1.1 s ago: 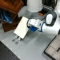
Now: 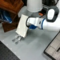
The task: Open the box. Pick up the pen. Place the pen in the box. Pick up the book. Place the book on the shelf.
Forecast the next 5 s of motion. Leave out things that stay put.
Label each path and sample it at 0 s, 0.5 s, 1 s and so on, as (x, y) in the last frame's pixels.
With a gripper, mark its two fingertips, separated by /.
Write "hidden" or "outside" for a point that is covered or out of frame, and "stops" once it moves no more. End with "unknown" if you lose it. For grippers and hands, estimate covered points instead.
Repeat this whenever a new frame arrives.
cream-colored book: (23, 25) (23, 24) (23, 23) (24, 19) (24, 14) (23, 8) (21, 4) (21, 2) (20, 1) (19, 1) (19, 2)
gripper: (28, 22)/(29, 22) (28, 20)/(29, 20) (29, 19)/(29, 19) (29, 15)/(30, 15) (30, 10)/(30, 11) (29, 4)/(30, 4) outside outside outside outside outside

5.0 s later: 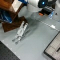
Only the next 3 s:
gripper: outside outside outside/(34, 1) (31, 1)/(39, 6) (34, 10)/(42, 16) (32, 15)/(41, 21) (32, 16)/(40, 20)

